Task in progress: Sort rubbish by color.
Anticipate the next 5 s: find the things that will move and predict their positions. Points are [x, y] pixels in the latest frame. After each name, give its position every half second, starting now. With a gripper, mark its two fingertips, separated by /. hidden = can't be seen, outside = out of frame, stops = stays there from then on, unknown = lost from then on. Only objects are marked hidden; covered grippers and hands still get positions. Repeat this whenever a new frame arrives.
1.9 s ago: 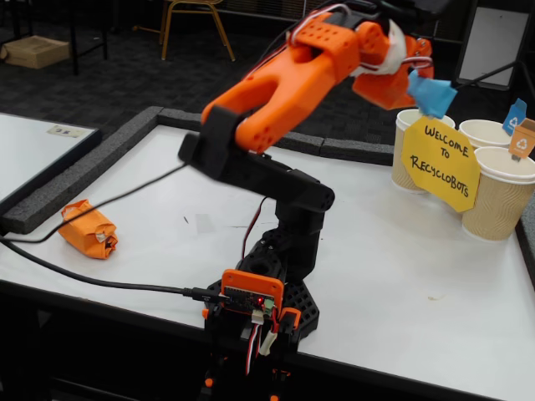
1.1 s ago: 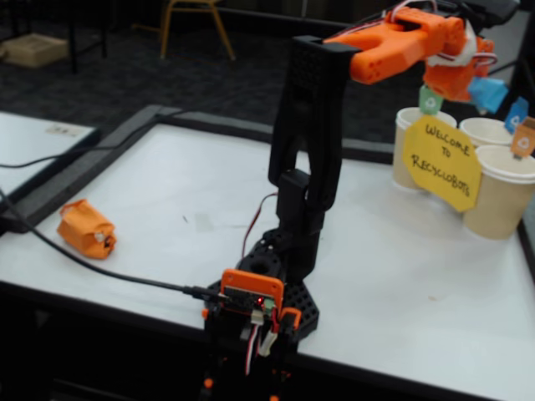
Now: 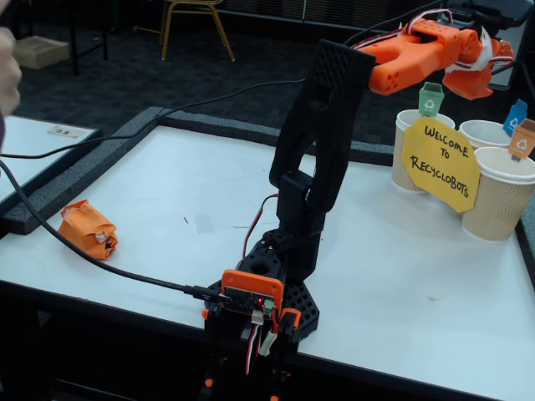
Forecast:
gripper: [494, 91]/[504, 77] [426, 92]/[426, 92] [298, 84]/[298, 84] [228, 110]/[228, 110] [218, 80]/[218, 80] [162, 104]/[162, 104] [130, 157]/[130, 157] [128, 198]/[128, 198] [99, 184]/[99, 184] [87, 218]/[82, 214] [88, 230]/[87, 214]

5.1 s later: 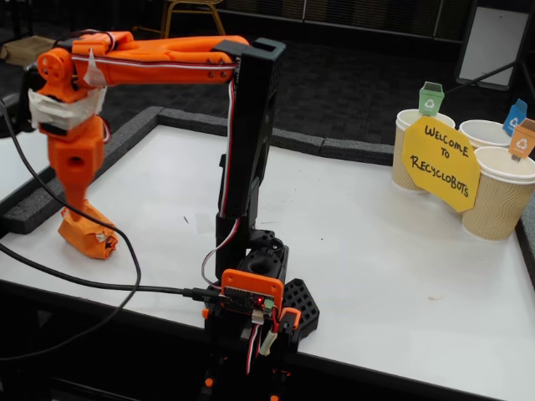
orange crumpled paper: [88, 230] [88, 230] [91, 229] [101, 217] [114, 191] [140, 119] [205, 72] [296, 75] [391, 87] [486, 100] [501, 106]
gripper: [76, 223]/[80, 203] [50, 218]/[65, 199] [78, 235]/[93, 219] [83, 241]/[86, 237] [103, 220]/[106, 218] [123, 126]/[124, 122] [197, 81]/[198, 75] [304, 79]/[307, 75] [386, 111]/[389, 108] [473, 108]/[476, 105] [503, 115]/[507, 112]

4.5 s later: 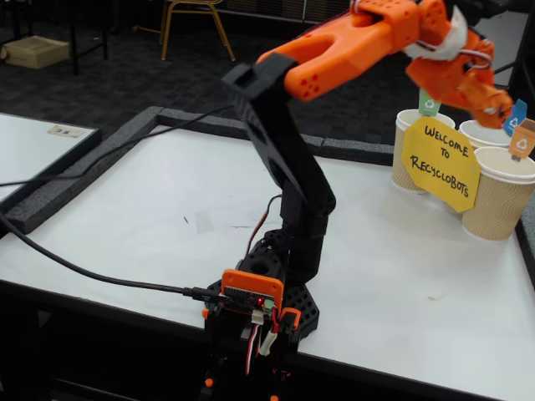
orange crumpled paper: [486, 100] [501, 106] [516, 112] [517, 109] [518, 112] hidden hidden hidden hidden hidden hidden
gripper: [473, 108]/[476, 105] [503, 115]/[507, 112] [504, 119]/[508, 117] [510, 113]/[518, 105] [502, 125]/[516, 113] [497, 126]/[512, 112] [406, 62]/[406, 62] [322, 72]/[322, 72] [249, 85]/[249, 85] [204, 97]/[204, 97] [147, 109]/[147, 109]

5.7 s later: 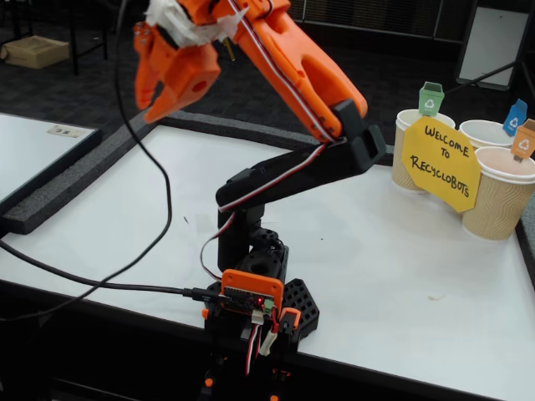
gripper: [147, 120]/[147, 120] [206, 115]/[206, 115] [311, 147]/[311, 147] [376, 172]/[376, 172] [415, 205]/[415, 205] [435, 215]/[435, 215] [476, 185]/[476, 185] [407, 128]/[407, 127] [334, 96]/[334, 96] [315, 97]/[315, 97] [301, 123]/[301, 123]

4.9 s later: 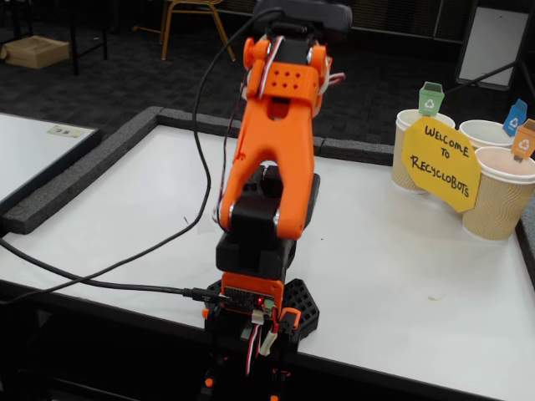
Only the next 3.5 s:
gripper: [302, 120]/[302, 120] [300, 140]/[300, 140] [304, 181]/[304, 181] [307, 211]/[307, 211] stops

